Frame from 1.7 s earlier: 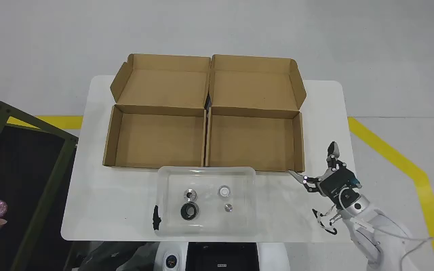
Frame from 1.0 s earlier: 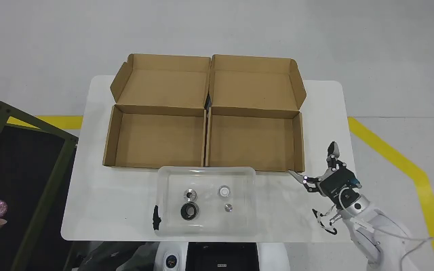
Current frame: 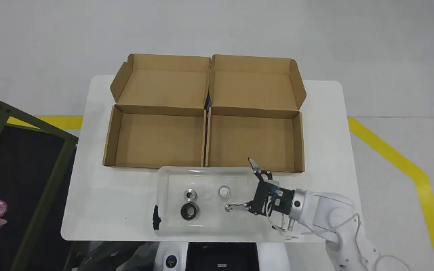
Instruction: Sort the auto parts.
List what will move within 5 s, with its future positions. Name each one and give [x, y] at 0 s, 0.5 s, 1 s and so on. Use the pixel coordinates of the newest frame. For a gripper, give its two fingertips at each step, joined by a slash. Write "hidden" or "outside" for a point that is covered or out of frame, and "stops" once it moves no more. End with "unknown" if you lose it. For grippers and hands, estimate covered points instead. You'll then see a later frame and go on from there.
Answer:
small white bottle: [224, 192] [224, 192] [224, 192] [224, 190] [224, 184] [223, 178] [223, 171] [226, 157] [226, 139] [224, 132] [225, 131]
robot's right gripper: [230, 208]/[246, 160] [220, 224]/[227, 174] [216, 222]/[222, 174] [216, 203]/[220, 182] [212, 199]/[214, 184] [209, 192]/[211, 175] [217, 178]/[221, 161] [221, 163]/[226, 147] [219, 141]/[225, 127] [216, 135]/[221, 123] [218, 133]/[223, 122]

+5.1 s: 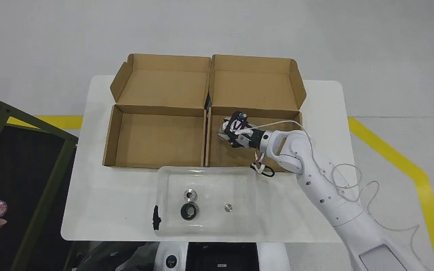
small silver metal part: [229, 207] [229, 207] [229, 207] [229, 207] hidden hidden [229, 207] [228, 207] [225, 204] [215, 189] [216, 171]
robot's right gripper: [218, 133]/[224, 122] [216, 140]/[232, 108] [221, 164]/[238, 116] [216, 199]/[228, 147] [223, 221]/[226, 171] [224, 224]/[224, 176] [226, 226]/[224, 180] [226, 221]/[224, 190] [226, 208]/[226, 204] [213, 192]/[213, 187] [218, 169]/[218, 165]

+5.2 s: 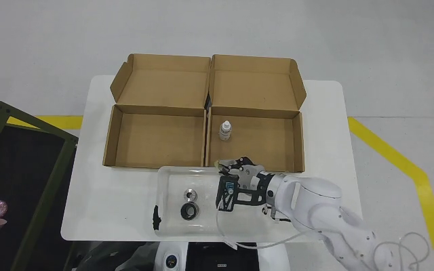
small silver metal part: [219, 165] [233, 153] hidden hidden hidden hidden hidden [243, 137] stops
robot's right gripper: [221, 168]/[221, 164] [232, 155]/[233, 151] [237, 144]/[238, 141] [240, 138]/[241, 135] [240, 143]/[244, 131] [236, 147]/[247, 118] [228, 168]/[240, 130] [207, 202]/[212, 159] [199, 213]/[200, 174] [199, 208]/[199, 180] [197, 204]/[196, 180]

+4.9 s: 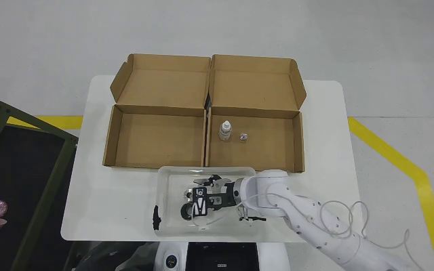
silver metal bushing: [190, 195] hidden hidden hidden hidden [184, 183] [187, 175] [183, 159] hidden hidden hidden
robot's right gripper: [198, 204]/[197, 179] [193, 203]/[192, 180] [189, 204]/[189, 181] [187, 203]/[187, 184] [182, 198]/[182, 186] [180, 192]/[180, 177] [183, 182]/[185, 167] [177, 167]/[179, 153] [174, 146]/[177, 133] [176, 134]/[179, 122] [180, 133]/[183, 122]

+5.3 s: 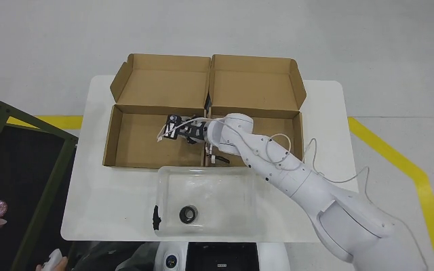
black ring: [189, 214] [189, 214] [189, 214] [189, 214] [189, 214] [189, 214] [188, 214] [188, 213] [187, 213] [183, 208] [179, 198]
robot's right gripper: [180, 133]/[183, 121] [176, 133]/[180, 117] [164, 141]/[166, 122] [166, 170]/[168, 149] [172, 203]/[173, 179] [181, 223]/[181, 197] [190, 228]/[189, 195] [188, 228]/[186, 196] [186, 225]/[184, 193] [179, 218]/[178, 198] [175, 209]/[175, 187]

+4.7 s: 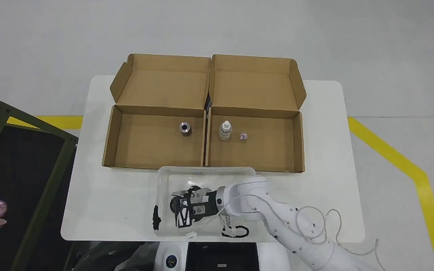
black ring: [180, 205] [179, 194] [180, 182] [177, 166] [177, 153] [181, 148] hidden hidden hidden hidden hidden
robot's right gripper: [176, 215]/[175, 194] [175, 205]/[176, 182] [176, 193]/[177, 170] [172, 181]/[174, 158] [170, 159]/[173, 137] [172, 152]/[176, 133] [177, 152]/[180, 134] [178, 154]/[181, 136] [179, 154]/[181, 135] [173, 152]/[175, 131] [170, 146]/[175, 120]

